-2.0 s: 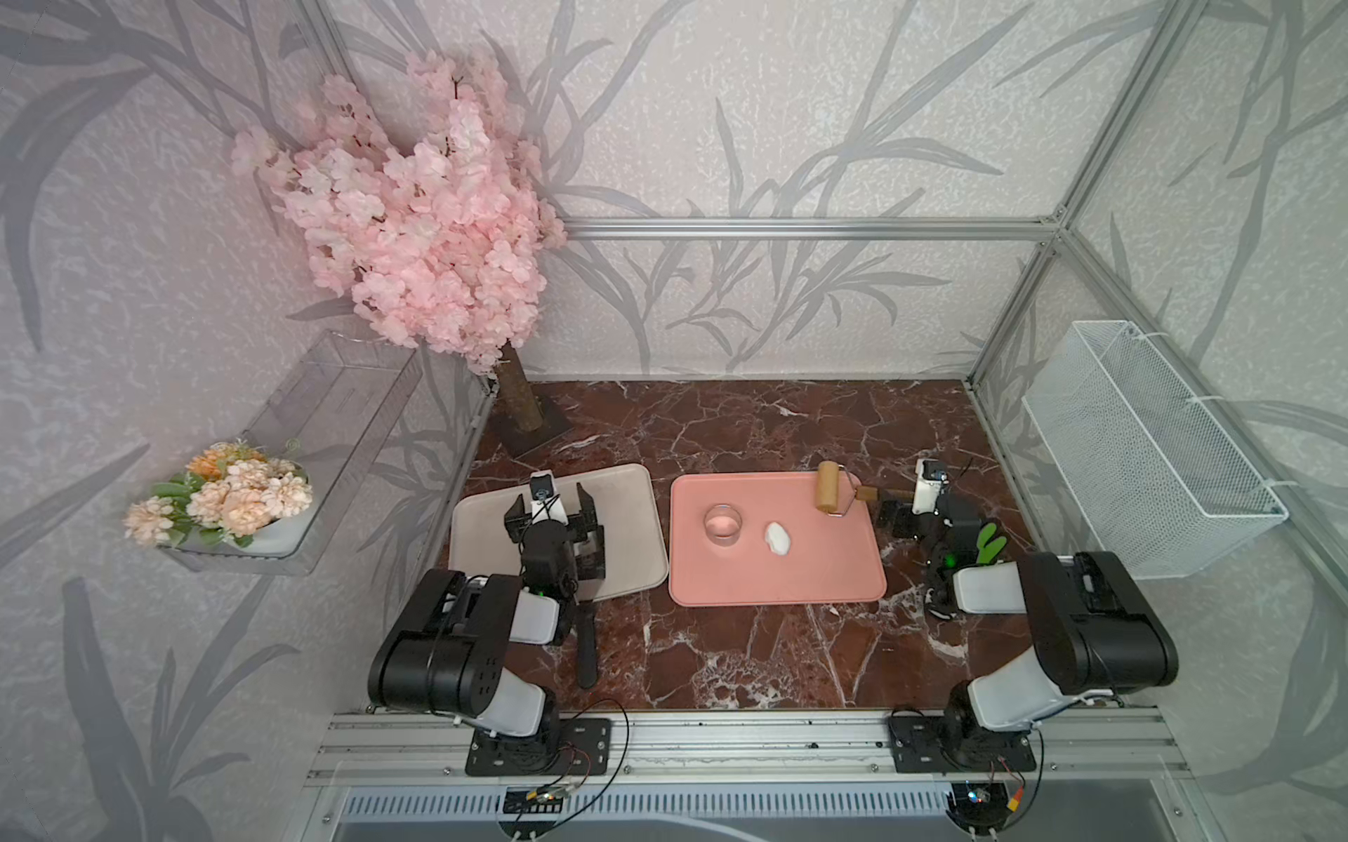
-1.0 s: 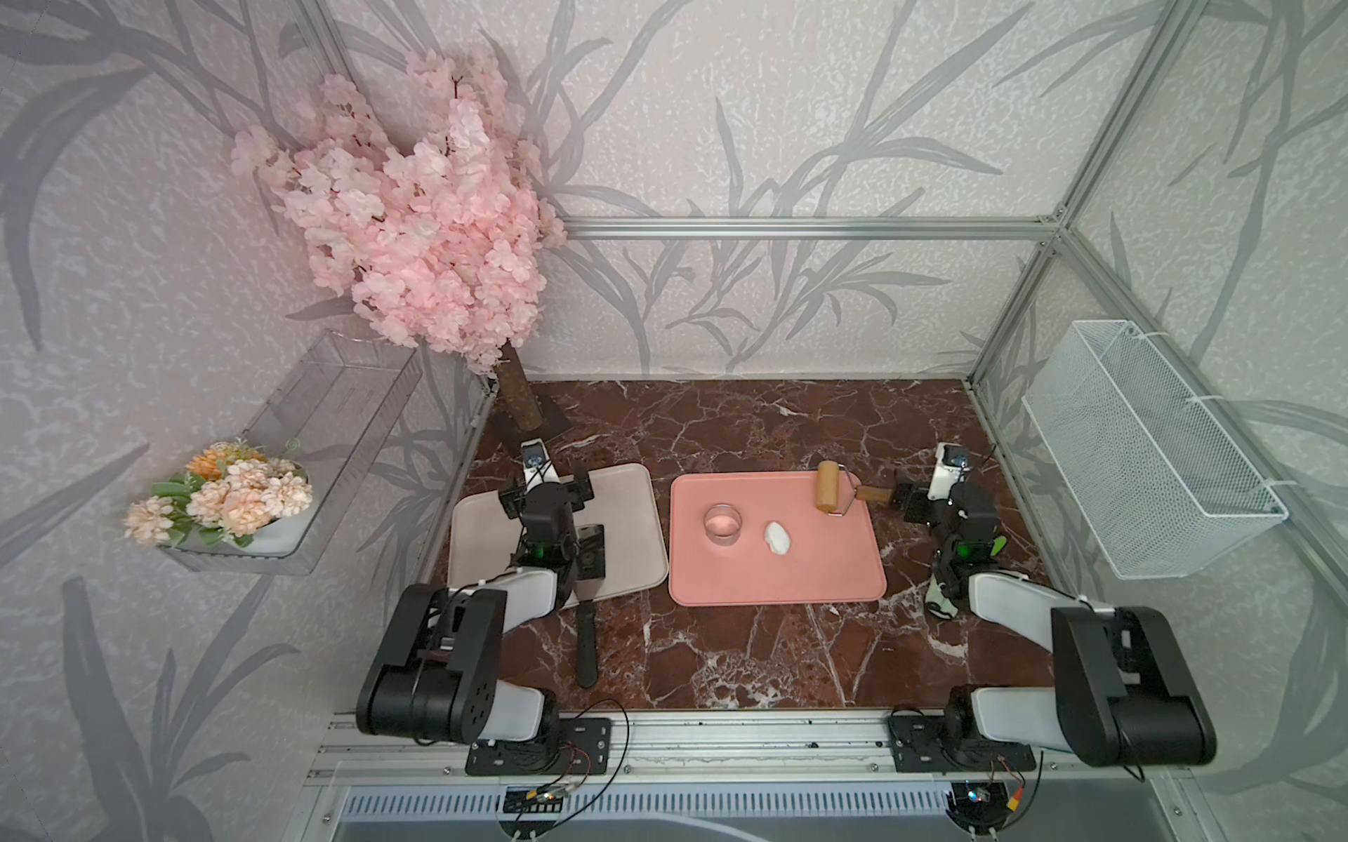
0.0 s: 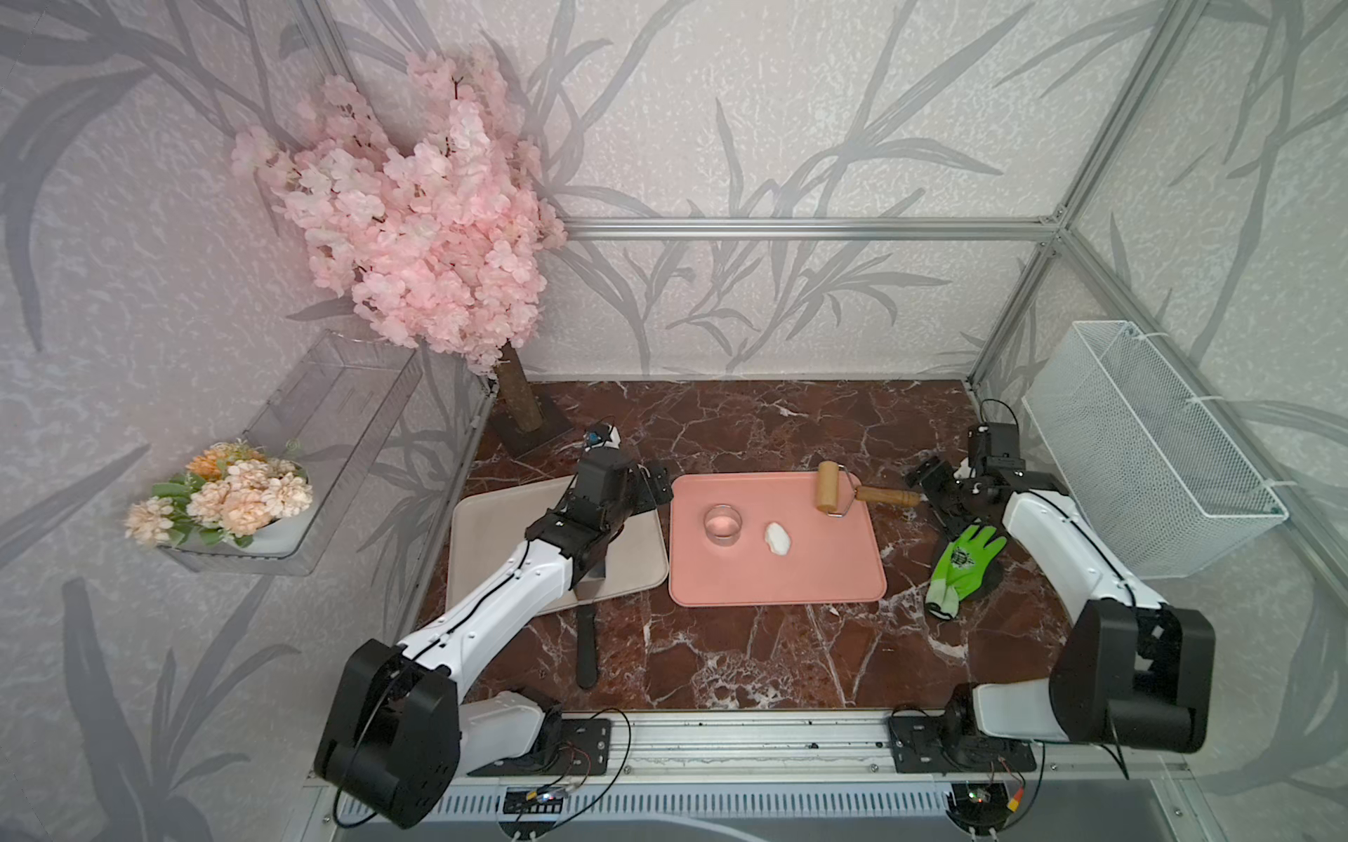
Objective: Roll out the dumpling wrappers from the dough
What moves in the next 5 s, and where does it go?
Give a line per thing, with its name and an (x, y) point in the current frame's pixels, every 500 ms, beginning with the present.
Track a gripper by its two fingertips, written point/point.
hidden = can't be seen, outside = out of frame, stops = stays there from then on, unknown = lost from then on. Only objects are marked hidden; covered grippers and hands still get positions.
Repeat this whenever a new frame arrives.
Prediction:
wooden dough roller: (859, 490) (859, 490) (859, 491) (859, 496) (856, 508) (858, 489) (849, 467) (833, 443) (819, 422) stops
robot's left gripper: (620, 482)/(666, 468) (623, 501)/(668, 486) (621, 504)/(667, 488) (620, 514)/(665, 498) (623, 515)/(667, 498) (667, 497)/(704, 490) (741, 494)/(769, 497) (779, 485)/(802, 490) (793, 463)/(811, 468) (802, 447)/(820, 452) (787, 445)/(808, 450)
robot's right gripper: (899, 481)/(924, 518) (888, 471)/(907, 508) (884, 482)/(901, 515) (882, 490)/(892, 512) (880, 502)/(885, 516) (891, 484)/(892, 500) (888, 470)/(884, 485) (869, 431)/(861, 445) (859, 421)/(849, 434) stops

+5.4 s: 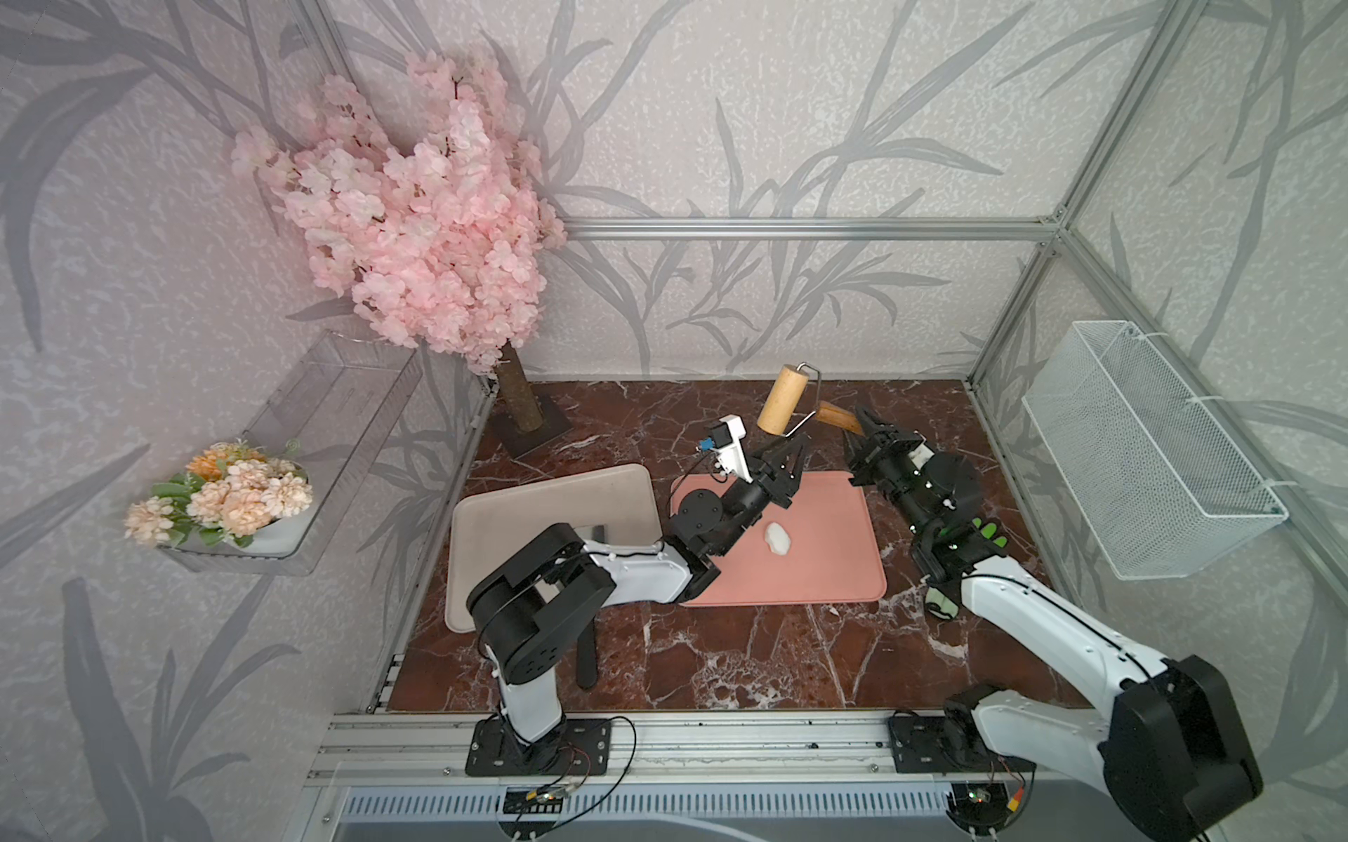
wooden dough roller: (813, 410) (814, 408) (815, 406) (815, 407) (813, 415) (798, 419) (762, 415) (762, 426) stops
robot's left gripper: (797, 435)/(808, 438) (791, 423)/(805, 427) (791, 419)/(798, 421) (797, 422)/(798, 423) (795, 433)/(797, 434) (782, 437)/(784, 438) (748, 429)/(750, 429) (741, 452)/(743, 452) stops
robot's right gripper: (855, 404)/(843, 417) (855, 399)/(843, 412) (853, 397)/(841, 410) (855, 398)/(842, 410) (863, 408)/(841, 428) (882, 435)/(854, 461) (910, 460)/(896, 494) (843, 453)/(840, 479) (817, 453)/(813, 467) (812, 451)/(810, 463) (798, 449)/(798, 458)

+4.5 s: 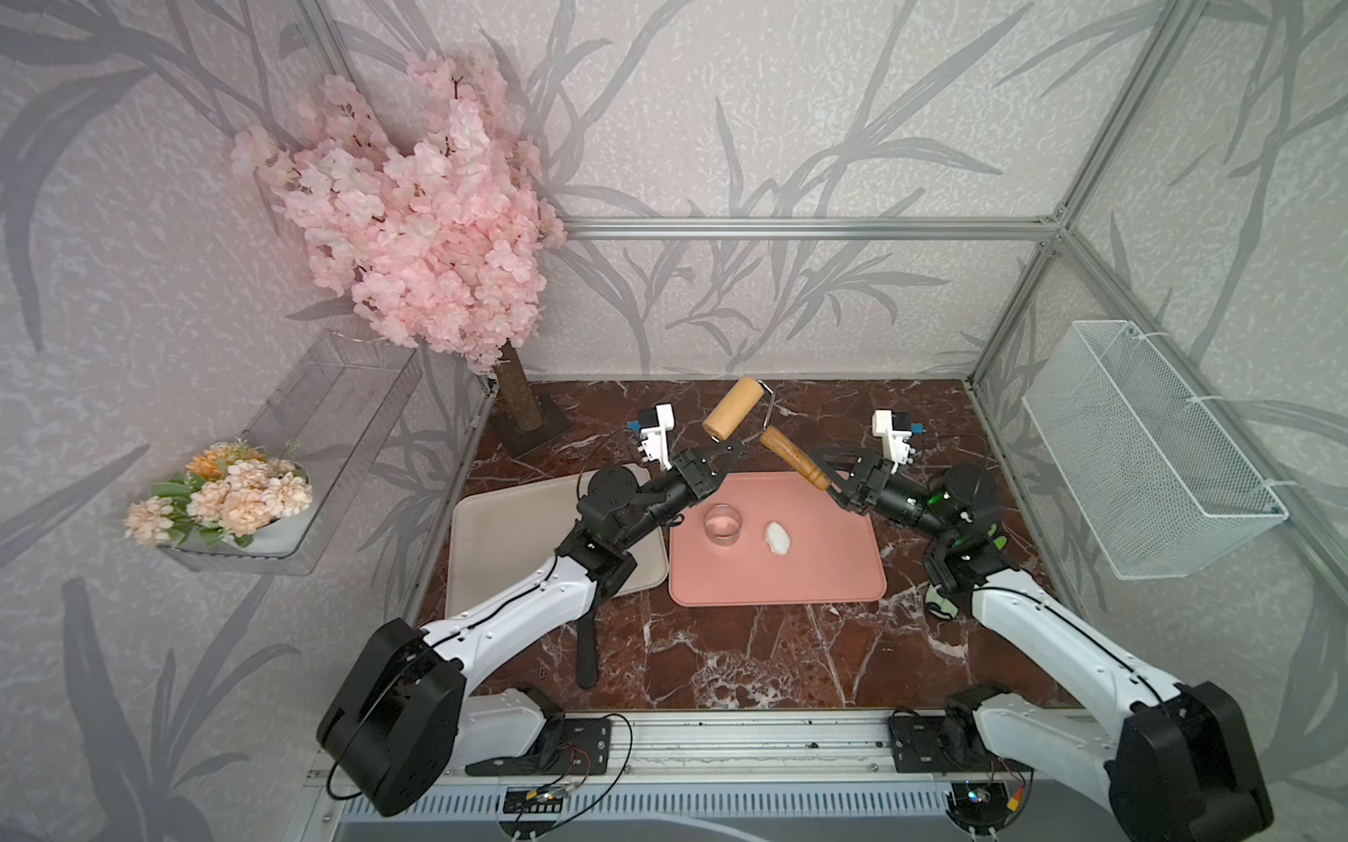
wooden dough roller: (765, 434) (765, 432) (763, 433) (762, 434) (762, 434) (762, 434) (761, 433) (765, 440) (818, 440) (838, 455) (837, 469)
robot's left gripper: (739, 445)/(740, 444) (739, 444)/(740, 443) (740, 445)/(741, 445) (739, 446)/(739, 445) (738, 446)/(738, 445) (738, 447)/(739, 446) (737, 446)/(737, 445) (734, 458)/(743, 449) (737, 508)/(758, 500) (746, 554)/(772, 545) (734, 533)/(761, 525)
robot's right gripper: (810, 451)/(807, 463) (798, 448)/(798, 457) (795, 447)/(795, 458) (793, 448)/(794, 459) (792, 448)/(793, 460) (791, 449)/(792, 459) (790, 451)/(790, 456) (794, 457)/(796, 463) (846, 453)/(853, 458) (860, 470)/(869, 475) (860, 482)/(871, 487)

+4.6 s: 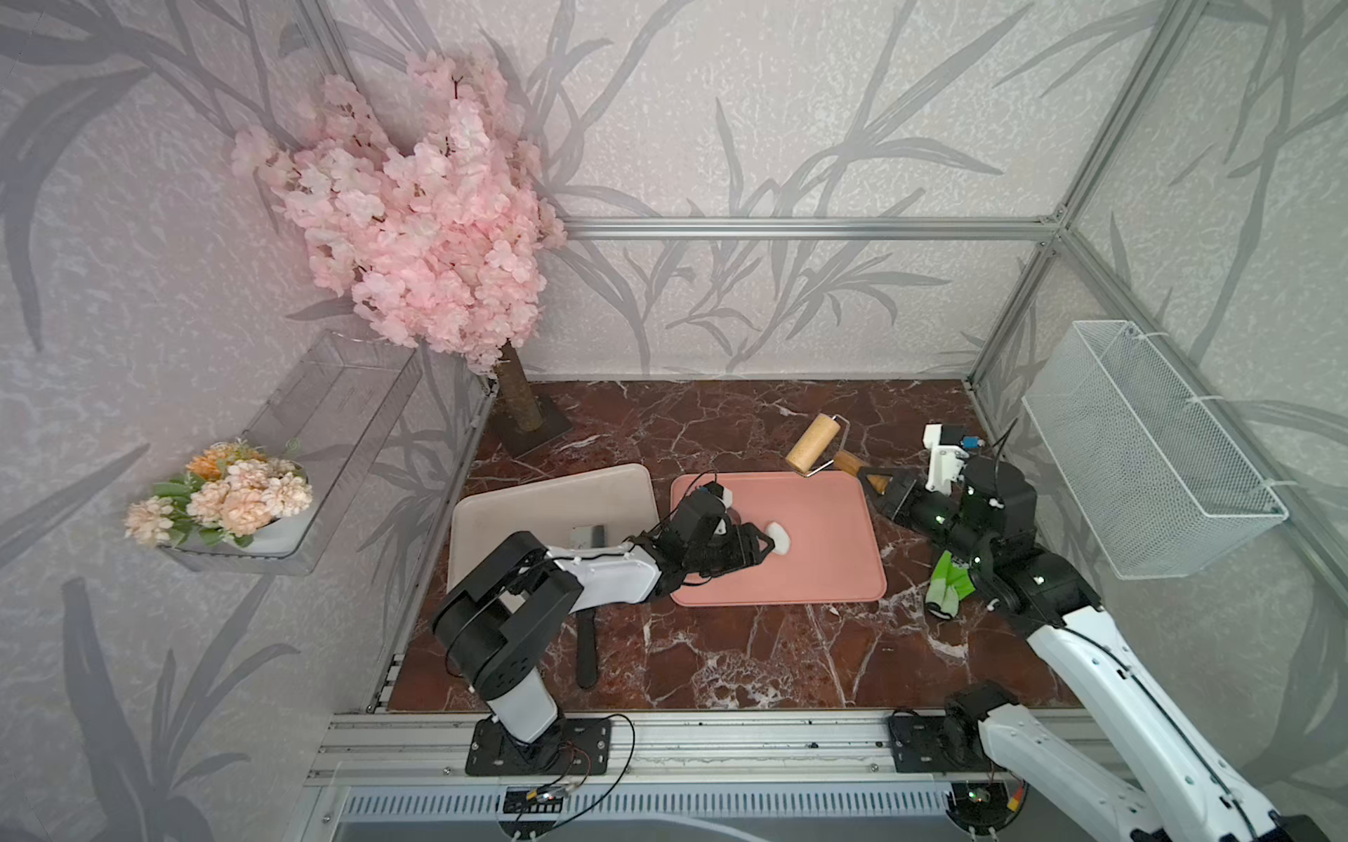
wooden dough roller: (840, 457) (837, 471) (833, 485) (821, 495) (806, 502) (802, 504) (794, 509) (785, 515) (778, 497) (775, 484) (786, 506)
robot's left gripper: (746, 553)/(772, 544) (732, 528)/(759, 520) (716, 506)/(743, 496) (710, 497)/(738, 488) (684, 531)/(706, 526) (691, 566)/(697, 566) stops
robot's right gripper: (860, 471)/(870, 476) (861, 482)/(871, 487) (855, 490)/(867, 495) (839, 501)/(853, 503) (819, 494)/(834, 492) (813, 502)/(828, 499) (799, 498)/(813, 494) (790, 505)/(804, 501) (778, 512)/(792, 508) (789, 479)/(803, 474) (791, 505)/(804, 498)

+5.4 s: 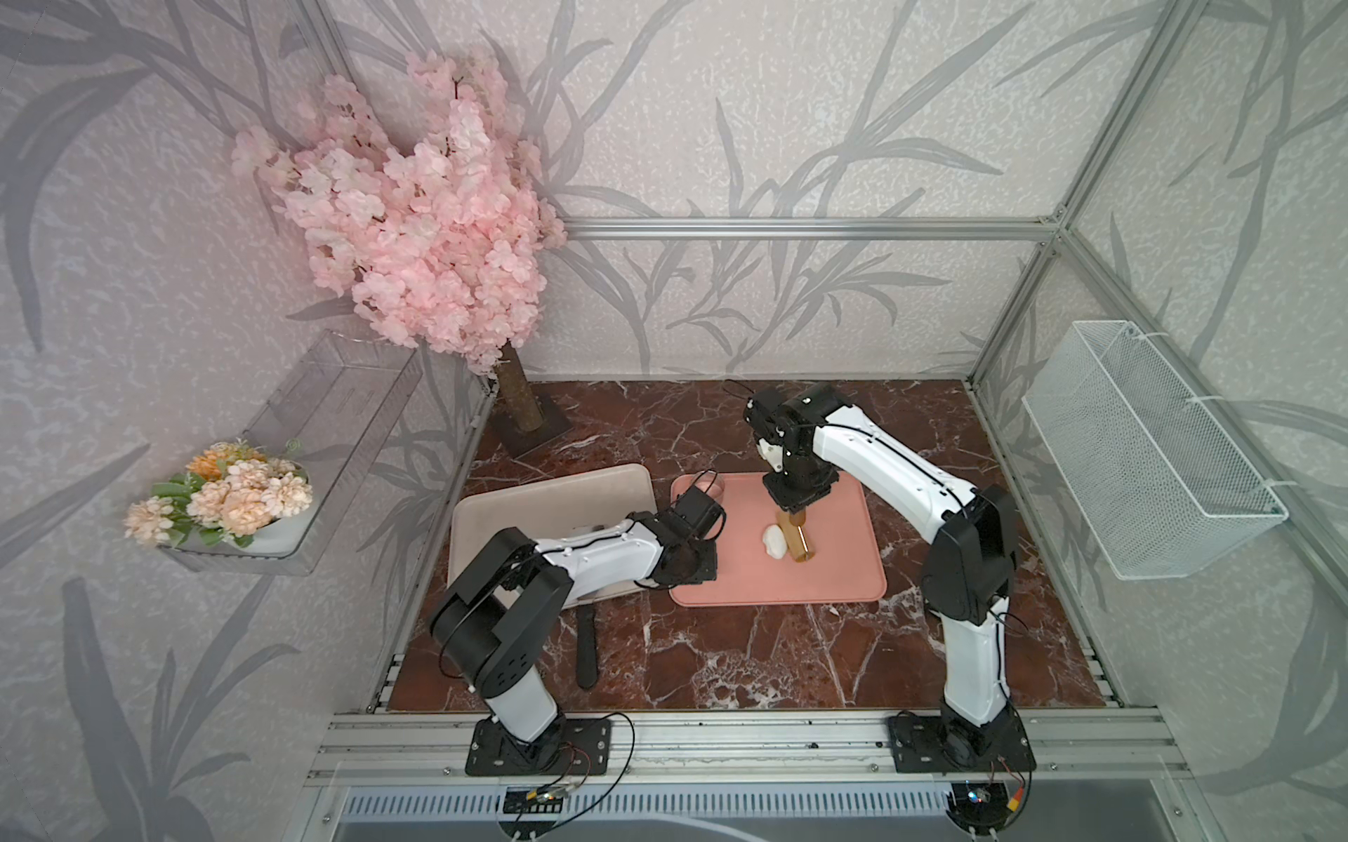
wooden dough roller: (794, 524) (784, 526) (773, 528) (775, 533) (777, 529) (772, 528) (767, 530) (777, 525) (787, 520) (792, 522) (800, 518)
robot's right gripper: (790, 511)/(803, 503) (786, 480)/(800, 472) (774, 516)/(787, 508) (779, 531)/(792, 523) (780, 521)/(793, 512) (772, 517)/(785, 509) (771, 526)/(784, 518) (759, 520)/(772, 513) (789, 509)/(802, 502) stops

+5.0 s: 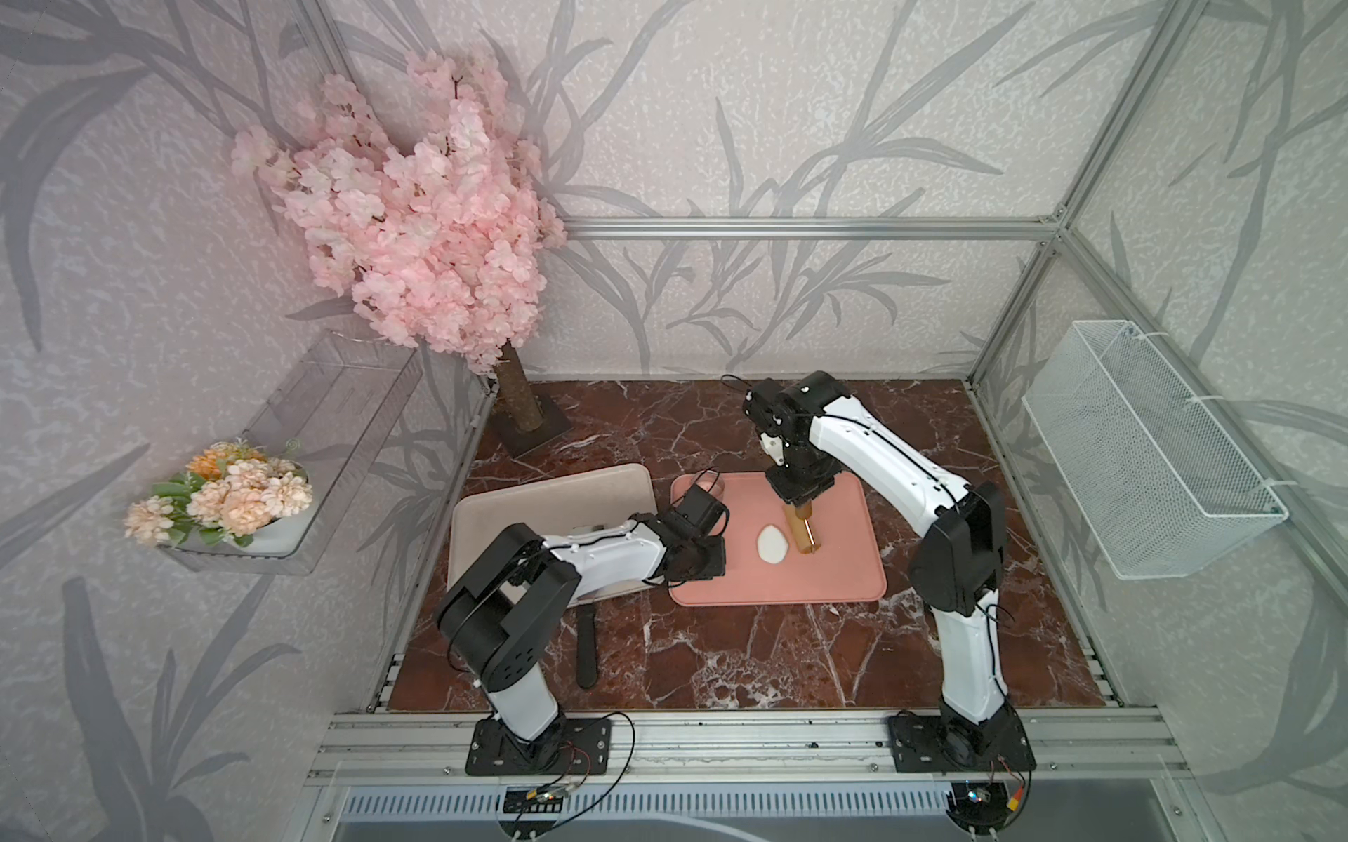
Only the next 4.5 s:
wooden dough roller: (800, 518) (791, 516) (789, 516) (787, 514) (773, 524) (778, 526) (782, 520) (792, 522) (796, 514) (771, 520)

